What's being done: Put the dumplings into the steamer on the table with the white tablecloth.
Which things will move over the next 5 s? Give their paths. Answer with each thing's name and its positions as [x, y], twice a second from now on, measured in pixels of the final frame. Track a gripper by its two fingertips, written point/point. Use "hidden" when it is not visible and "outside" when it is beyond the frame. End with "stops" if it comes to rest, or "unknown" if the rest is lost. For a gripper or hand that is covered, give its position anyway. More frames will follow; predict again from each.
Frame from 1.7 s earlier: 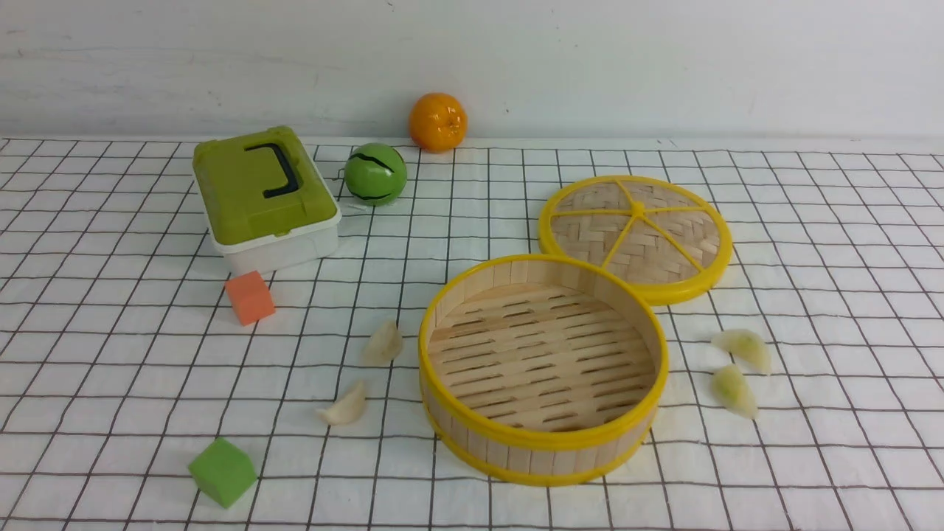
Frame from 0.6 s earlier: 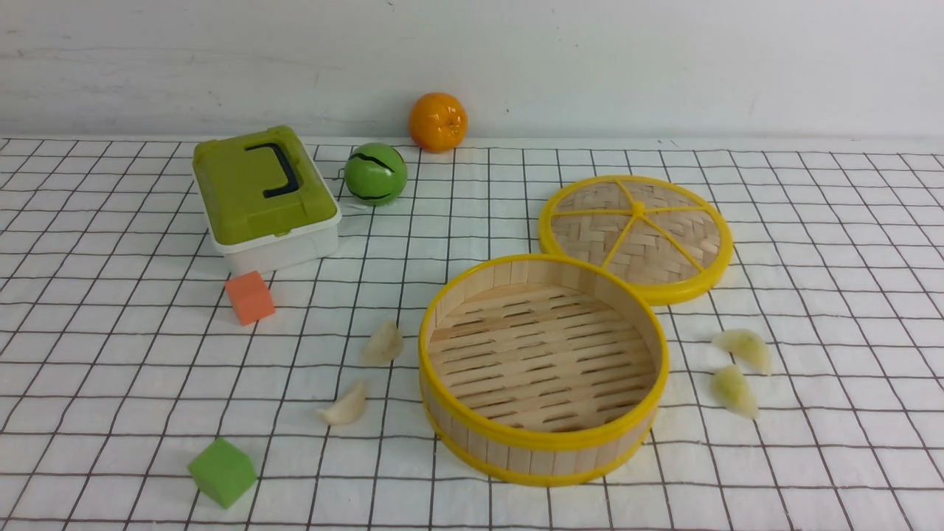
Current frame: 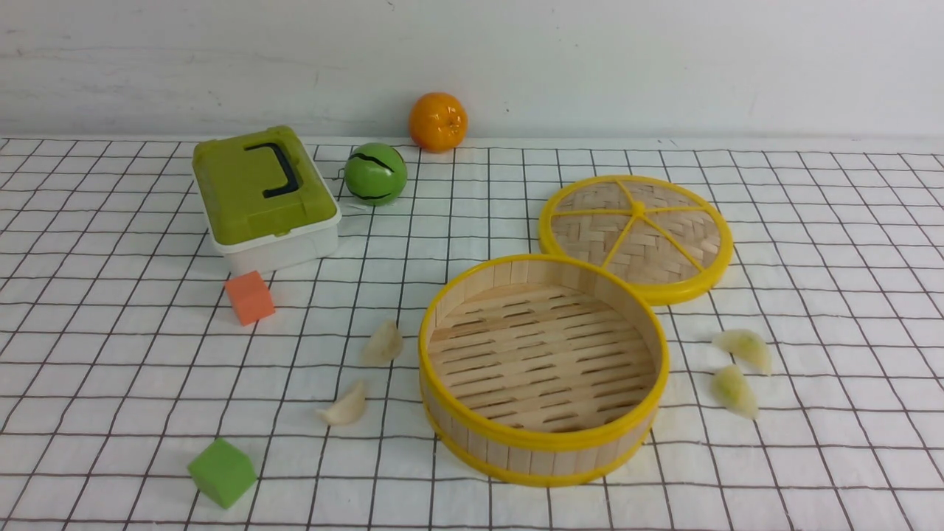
white dumpling: [382, 344] [382, 344] [382, 344] [382, 344] [382, 344] [382, 344] [368, 338] [500, 333] [556, 333] [549, 333] [549, 333]
robot's left gripper: outside [46, 524]/[19, 495] outside [60, 439]/[60, 439] [259, 344]/[287, 348] [343, 320]/[393, 331] [370, 335]/[394, 340] [488, 276]/[517, 277] [539, 327]/[565, 326] [502, 224]/[572, 229] [257, 293]/[322, 305]
robot's right gripper: outside outside outside outside [893, 462]/[893, 462] outside outside [942, 519]/outside outside outside outside

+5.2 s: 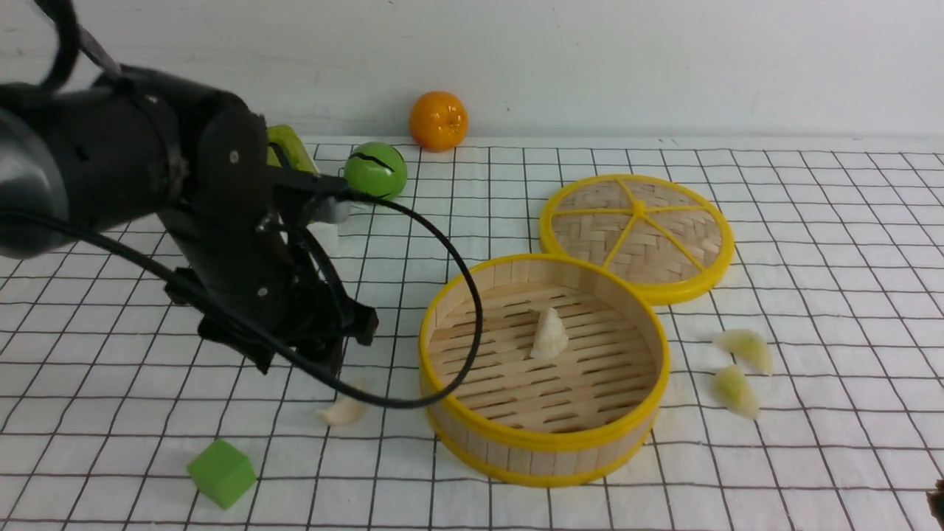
white dumpling: [344, 406] [394, 376] [445, 347] [496, 317] [504, 332] [504, 332] [504, 332] [504, 332] [504, 332] [504, 332] hidden
pale green dumpling: [735, 391] [735, 391] [735, 391] [735, 391] [735, 391] [735, 391] [735, 391] [735, 391] [695, 361] [594, 285] [489, 358]
robot's left gripper: [270, 350]/[328, 364] [319, 412]/[363, 425] [417, 265]/[453, 271] [486, 322]/[518, 326] [456, 326]/[513, 335] [243, 223]/[289, 235] outside outside outside outside outside
robot's right gripper: [943, 512]/outside outside [942, 510]/outside [942, 511]/outside outside [861, 417]/[861, 417] [817, 392]/[830, 385] [727, 403]/[782, 381] [722, 407]/[739, 400] [609, 322]/[628, 313] [489, 400]/[506, 390]

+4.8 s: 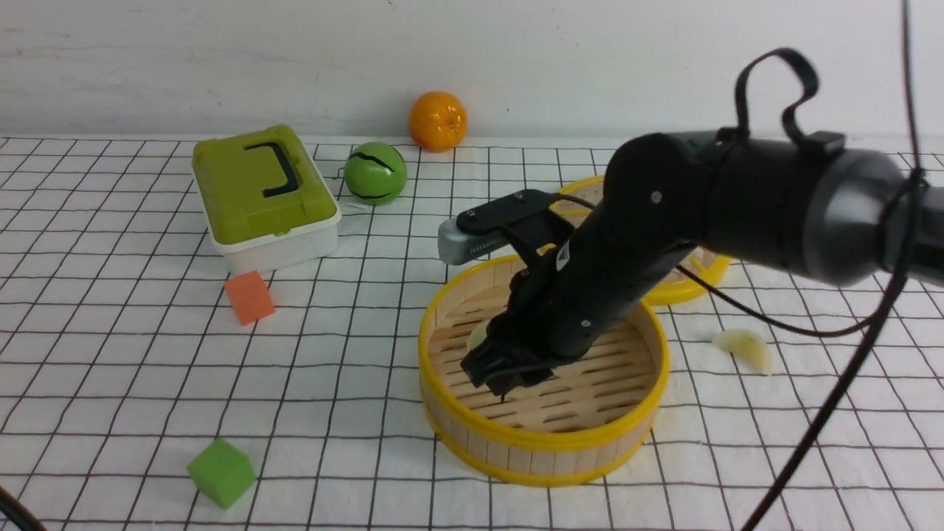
pale green dumpling: [484, 348] [499, 377] [504, 386] stops
pale green dumpling: [743, 348] [743, 348] [745, 349] [748, 349] [664, 355] [568, 362] [555, 371] [555, 380] stops
robot's left gripper: outside outside outside outside outside [40, 530]/[45, 530] stops
robot's right gripper: [493, 381]/[510, 371] [499, 409]/[527, 393] [673, 283]/[729, 268] [716, 354]/[761, 338] [739, 320]/[757, 314] [556, 348]/[573, 338] [548, 393]/[581, 376] [611, 288]/[623, 281] [668, 326]/[668, 326] [823, 247]/[823, 247] outside

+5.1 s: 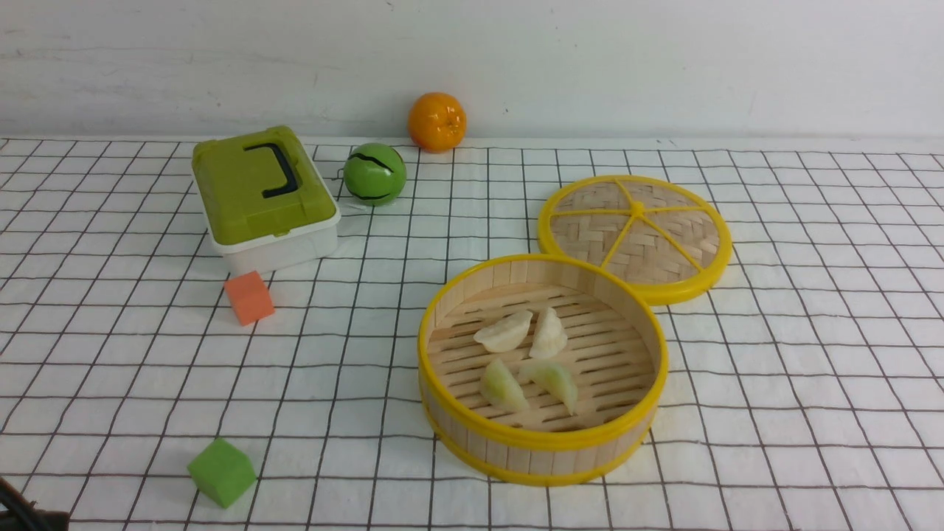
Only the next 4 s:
robot's left gripper: [35, 529]/[49, 530] [34, 529]/outside [33, 529]/outside [77, 474]/[89, 476] outside outside stops

